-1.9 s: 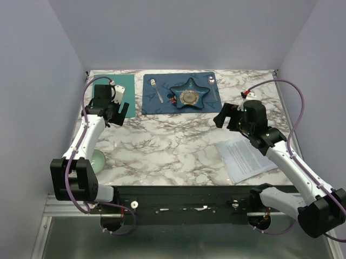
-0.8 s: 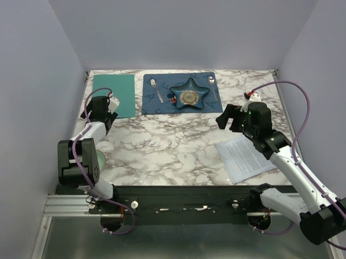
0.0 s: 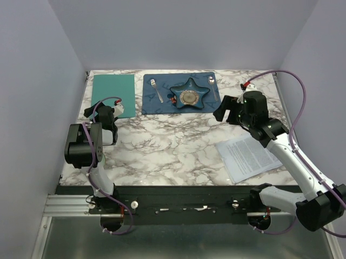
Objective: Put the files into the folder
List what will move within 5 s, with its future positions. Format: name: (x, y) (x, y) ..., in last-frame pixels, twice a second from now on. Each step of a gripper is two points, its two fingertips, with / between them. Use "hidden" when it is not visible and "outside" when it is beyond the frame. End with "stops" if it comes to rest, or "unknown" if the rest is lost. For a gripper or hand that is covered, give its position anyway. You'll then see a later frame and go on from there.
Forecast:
teal folder: (114, 96) (114, 96) (114, 96) (115, 93) (116, 91) (116, 89) (114, 91) (119, 104) (123, 116) (124, 121) (124, 122)
robot's left gripper: (85, 111)/(96, 120) (88, 109)/(98, 119) (90, 108)/(99, 119) (91, 103)/(100, 114) (100, 102)/(106, 109) (102, 103)/(104, 105) (102, 103)/(102, 103) (92, 108)/(92, 108) (96, 127)/(96, 127) (96, 131)/(96, 131) (96, 131)/(96, 131)
robot's right gripper: (214, 113)/(230, 115) (214, 112)/(230, 115) (217, 111)/(232, 114) (218, 114)/(232, 118) (221, 115)/(235, 119) (224, 115)/(234, 117) (225, 116)/(232, 118) (202, 124)/(211, 126) (163, 130)/(172, 134) (146, 131)/(153, 137) (136, 130)/(142, 136)

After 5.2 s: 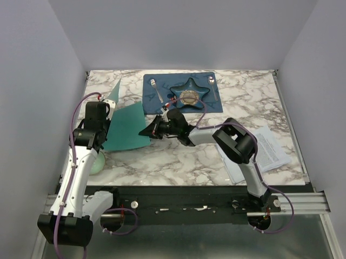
teal folder: (124, 122) (135, 109) (163, 136) (164, 148) (166, 150) stops
robot's left gripper: (96, 131)/(96, 131) (102, 125)/(102, 125) (107, 131)/(121, 136) (104, 127)/(121, 135) (111, 124)/(127, 133) (111, 123)/(128, 133) (111, 123)/(128, 133) (110, 125)/(126, 135) (109, 123)/(125, 133) stops
robot's right gripper: (139, 135)/(139, 135) (162, 125)/(162, 125) (194, 149)/(194, 149) (205, 157)/(205, 157) (209, 161)/(211, 161) (204, 150)/(220, 152) (213, 147)/(228, 148) (214, 142)/(225, 142) (216, 143)/(221, 142) (216, 143)/(221, 143) (218, 145)/(218, 145)

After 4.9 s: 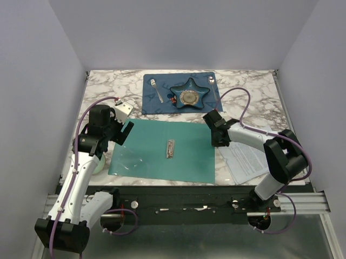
printed sheet with a notched edge: (255, 155) (250, 153) (224, 156) (210, 157) (210, 157) (210, 157) (210, 157) (210, 157) (210, 157) (208, 155) (208, 155)
printed sheet: (255, 155) (250, 154) (224, 156) (210, 158) (210, 158) (210, 158) (210, 158) (210, 158) (210, 157) (208, 155) (208, 155)
robot's right gripper: (218, 145)/(218, 145) (215, 142)/(215, 142) (190, 149)/(190, 149) (182, 152)/(198, 148) (226, 148)/(238, 154) (228, 152)/(239, 159) (229, 155)/(238, 162) (229, 155)/(238, 161) (229, 156)/(237, 161) (231, 156)/(233, 158) (229, 153)/(236, 158)

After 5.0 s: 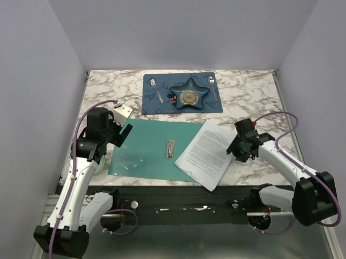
robot's left gripper: (105, 123)/(122, 134) (105, 124)/(121, 135) (104, 124)/(121, 135) (104, 124)/(121, 135) (104, 124)/(121, 135) (104, 124)/(121, 135) (107, 130)/(123, 141) stops
robot's right gripper: (229, 153)/(236, 158) (229, 150)/(237, 155) (229, 150)/(237, 156) (229, 150)/(236, 155) (230, 154)/(234, 156) (231, 150)/(231, 150) (220, 117)/(220, 117) (226, 149)/(233, 154) (226, 150)/(232, 154) (226, 150)/(231, 153) (224, 150)/(229, 154)

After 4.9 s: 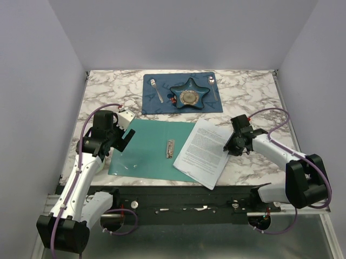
printed sheet with a notched edge: (204, 153) (204, 153) (203, 153) (193, 139) (182, 125) (174, 151) (172, 160) (171, 161) (169, 162) (169, 156) (169, 130)
robot's left gripper: (108, 130)/(124, 141) (108, 130)/(123, 141) (107, 129)/(123, 140) (107, 129)/(123, 140) (106, 121)/(124, 130) (117, 126)/(132, 136) (134, 134)/(146, 147) (136, 136)/(146, 149) (137, 137)/(147, 150) (135, 134)/(146, 146) (104, 119)/(119, 127)
robot's right gripper: (225, 150)/(229, 152) (223, 150)/(229, 155) (226, 153)/(226, 153) (218, 134)/(218, 134) (192, 111)/(192, 111) (190, 140)/(190, 140) (188, 145)/(189, 145) (185, 152)/(191, 154) (181, 158)/(185, 159) (178, 156)/(178, 156) (177, 132)/(177, 132)

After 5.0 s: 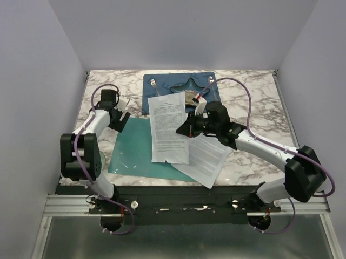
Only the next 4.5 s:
teal folder: (164, 149) (164, 149) (168, 151) (175, 153) (178, 154) stops
printed sheet with a notched edge: (169, 128) (171, 129) (177, 131) (182, 133) (179, 132) (177, 133) stops
printed sheet: (204, 154) (204, 154) (207, 155) (215, 158) (218, 160) stops
robot's left gripper: (103, 121)/(118, 128) (101, 121)/(115, 127) (107, 122)/(120, 130) (120, 125)/(131, 135) (114, 123)/(128, 130) (125, 125)/(137, 133) (124, 129)/(137, 137) stops
robot's right gripper: (177, 131)/(177, 131) (179, 132)/(179, 132) (183, 133)/(183, 133) (192, 136)/(192, 136) (187, 135)/(187, 135) (186, 136)/(186, 136) (186, 136)/(186, 136) (184, 135)/(184, 135) stops

